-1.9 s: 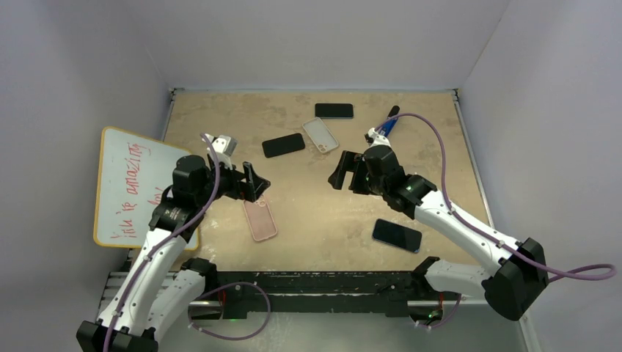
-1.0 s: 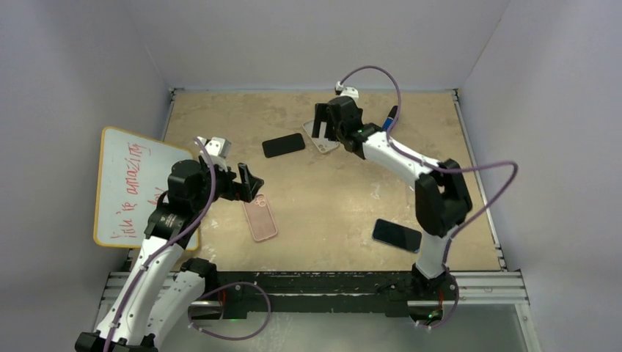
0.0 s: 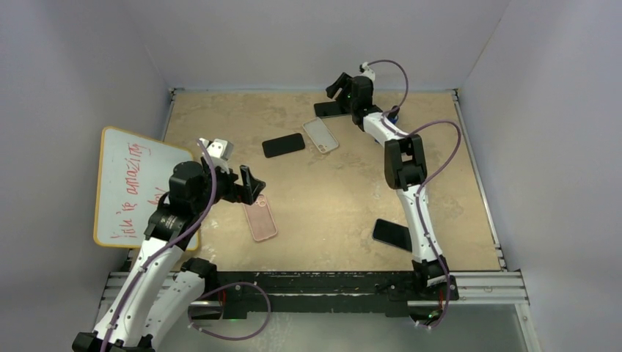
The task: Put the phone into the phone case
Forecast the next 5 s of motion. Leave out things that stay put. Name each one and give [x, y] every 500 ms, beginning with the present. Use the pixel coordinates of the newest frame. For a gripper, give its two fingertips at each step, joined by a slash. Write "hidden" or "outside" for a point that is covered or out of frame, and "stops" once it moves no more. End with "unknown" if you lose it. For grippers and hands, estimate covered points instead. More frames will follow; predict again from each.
black phone: [332, 109] [332, 109] [330, 112] [326, 115] [325, 117] [326, 120] [328, 125] [351, 155] [360, 171] stops
pink phone case: [259, 218] [259, 218] [259, 218] [259, 218] [259, 218] [259, 218] [259, 218] [259, 218] [259, 218] [271, 214] [282, 209]
robot's left gripper: [238, 175]/[264, 183] [238, 175]/[264, 182] [238, 175]/[264, 182] [238, 174]/[264, 182] [238, 175]/[264, 182] [238, 175]/[264, 182] [238, 175]/[264, 182] [235, 189]/[261, 185] [237, 218]/[257, 209] [256, 216]/[271, 210] [275, 213]/[287, 210]
robot's right gripper: [327, 90]/[340, 97] [325, 89]/[339, 98] [322, 98]/[339, 103] [320, 115]/[338, 113] [320, 121]/[339, 116] [321, 126]/[339, 120] [327, 132]/[344, 127] [348, 166]/[366, 163] [354, 184]/[374, 182] [350, 182]/[375, 180] [349, 175]/[370, 173]

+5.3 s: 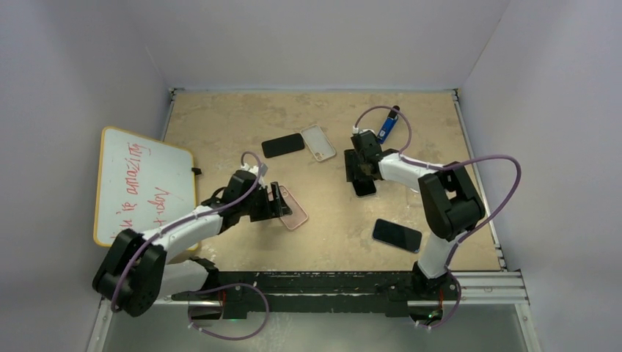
black phone: [361, 176] [348, 192] [330, 202] [312, 200] [292, 198] [283, 202] [287, 208] [289, 207] [291, 207] stops
robot's left gripper: [273, 214]/[291, 211] [258, 203]/[279, 198] [259, 207]/[274, 198] [244, 192]/[264, 185] [217, 170]/[244, 166] [215, 176]/[241, 171] [223, 185]/[247, 178] [229, 189]/[251, 182] [242, 195]/[259, 189] [261, 209]/[274, 204] [270, 204]/[278, 200]
robot's right gripper: [352, 177]/[371, 175] [338, 195]/[357, 191] [320, 204]/[338, 197] [303, 200]/[321, 193] [279, 200]/[296, 194] [272, 206]/[289, 197] [280, 213]/[296, 203] [280, 211]/[300, 200] [280, 207]/[303, 196] [304, 198]/[317, 195] [305, 208]/[312, 206]

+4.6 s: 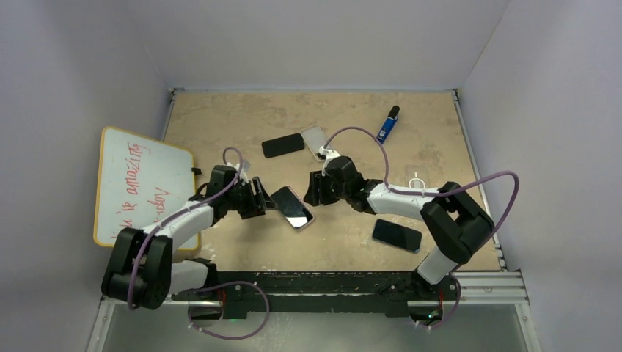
black phone: [293, 207] [295, 207] [299, 210] [304, 215] stops
pink phone case: [294, 208] [295, 209] [299, 212] [304, 216] stops
robot's left gripper: [265, 211]/[276, 205] [274, 204]/[280, 201] [290, 205]/[295, 204] [288, 210]/[297, 209] [291, 208]/[297, 207] [293, 207]/[297, 207] [295, 207]/[298, 206] [290, 208]/[298, 207] [293, 216]/[296, 215] stops
robot's right gripper: [305, 199]/[315, 196] [305, 209]/[312, 207] [310, 223]/[316, 222] [316, 217]/[324, 215] [313, 203]/[321, 203] [311, 205]/[316, 206] [310, 205]/[314, 205] [310, 205]/[316, 205] [315, 215]/[321, 215] stops

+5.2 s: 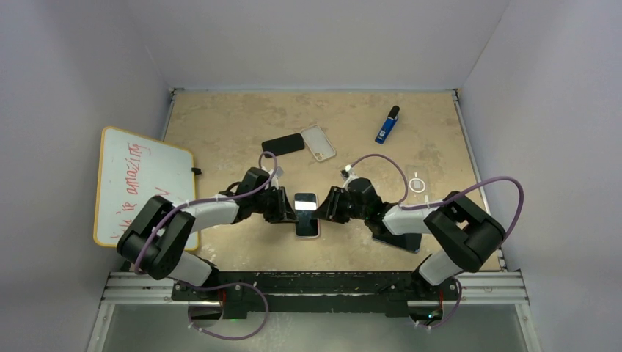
black phone: [306, 215] [306, 215] [305, 214] [305, 211] [308, 197] [308, 188] [305, 189] [304, 188] [304, 182] [302, 178] [302, 184]
pink phone case: [306, 216] [306, 216] [305, 215] [306, 212] [309, 198] [308, 187] [305, 188] [304, 188] [304, 182] [302, 178] [302, 184]
robot's left gripper: [295, 220]/[298, 219] [294, 220]/[296, 219] [294, 220]/[295, 220] [293, 221]/[295, 220] [277, 192]/[293, 191] [283, 184]/[294, 187] [294, 189]/[296, 191] [295, 189]/[295, 189] [292, 194]/[297, 194] [296, 198]/[297, 198] [291, 198]/[297, 197]
robot's right gripper: [312, 214]/[318, 216] [310, 217]/[318, 219] [302, 213]/[311, 217] [306, 215]/[306, 215] [311, 198]/[312, 198] [312, 190]/[312, 190] [310, 191]/[310, 191] [309, 191]/[309, 191] [308, 183]/[308, 183] [306, 181]/[306, 181] [306, 188]/[306, 188]

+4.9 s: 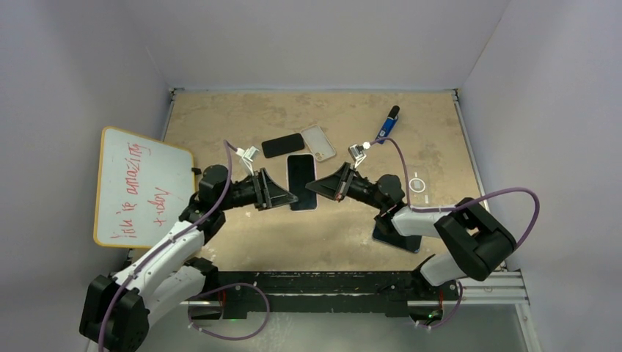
black phone: [302, 182] [303, 199] [304, 201] [304, 201] [305, 200] [305, 199] [305, 199] [305, 197] [304, 199] [303, 202] [301, 204]
pink phone case: [302, 182] [303, 199] [304, 201] [304, 201] [305, 200] [305, 199] [305, 199] [305, 197] [304, 198] [303, 201] [301, 203]
robot's left gripper: [293, 199]/[297, 198] [287, 184]/[292, 184] [287, 180]/[292, 181] [288, 179]/[290, 179] [287, 180]/[289, 180] [286, 177]/[291, 179] [291, 178]/[291, 178] [291, 178]/[292, 178] [293, 183]/[294, 183] [292, 186]/[293, 186] [294, 192]/[294, 193]
robot's right gripper: [306, 185]/[306, 185] [308, 201]/[308, 201] [309, 203]/[309, 203] [309, 203]/[308, 203] [308, 204]/[308, 204] [310, 201]/[310, 201] [310, 201]/[310, 201] [310, 201]/[310, 201] [307, 197]/[307, 197] [306, 195]/[306, 194] [303, 192]/[303, 189]

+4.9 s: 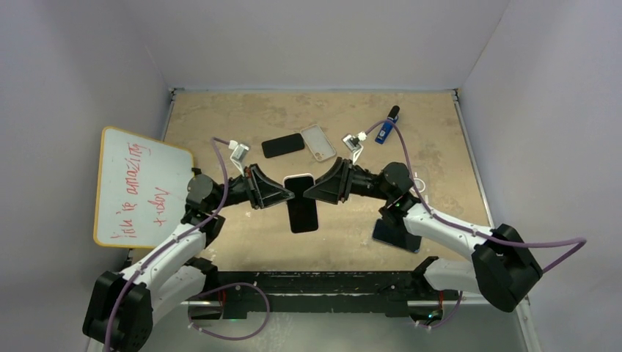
black phone: [301, 204] [302, 206] [302, 205] [302, 203] [302, 199] [303, 189] [303, 181] [303, 180] [300, 189] [299, 191] [306, 201]
pink phone case: [301, 203] [302, 205] [302, 204] [302, 202] [302, 199] [303, 188] [303, 180] [303, 180] [300, 189] [299, 191] [306, 201]
robot's left gripper: [294, 192]/[294, 193] [295, 194]/[295, 195] [295, 192]/[296, 193] [293, 194]/[293, 195] [292, 189]/[293, 190] [291, 192]/[293, 193] [293, 195]/[294, 195] [291, 196]/[293, 195] [283, 188]/[291, 187] [288, 184]/[289, 184] [275, 184]/[292, 183]
robot's right gripper: [304, 193]/[304, 189] [301, 190]/[303, 188] [305, 187]/[306, 186] [310, 200]/[313, 195] [308, 199]/[308, 199] [310, 187]/[310, 187] [310, 179]/[310, 179] [309, 181]/[310, 181] [307, 188]/[307, 188] [305, 193]/[305, 193] [310, 200]/[310, 200]

